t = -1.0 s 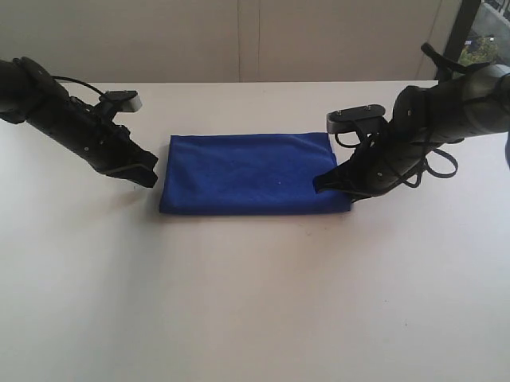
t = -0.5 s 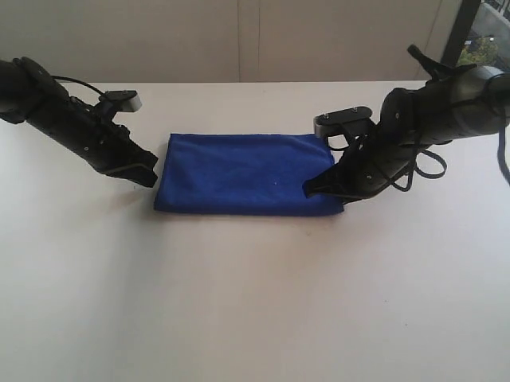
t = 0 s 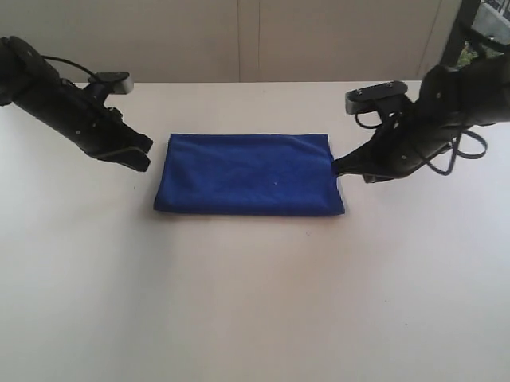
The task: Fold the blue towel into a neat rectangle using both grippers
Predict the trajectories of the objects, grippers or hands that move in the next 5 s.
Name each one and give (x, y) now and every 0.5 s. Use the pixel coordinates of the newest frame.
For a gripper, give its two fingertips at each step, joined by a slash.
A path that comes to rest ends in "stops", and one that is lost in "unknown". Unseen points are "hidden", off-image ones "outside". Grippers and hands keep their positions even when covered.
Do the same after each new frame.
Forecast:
robot's left gripper: (146, 167)/(148, 167) (115, 145)/(117, 144) (17, 120)/(20, 120) outside outside stops
robot's right gripper: (363, 180)/(363, 180) (417, 158)/(417, 158) outside outside outside outside outside outside outside stops

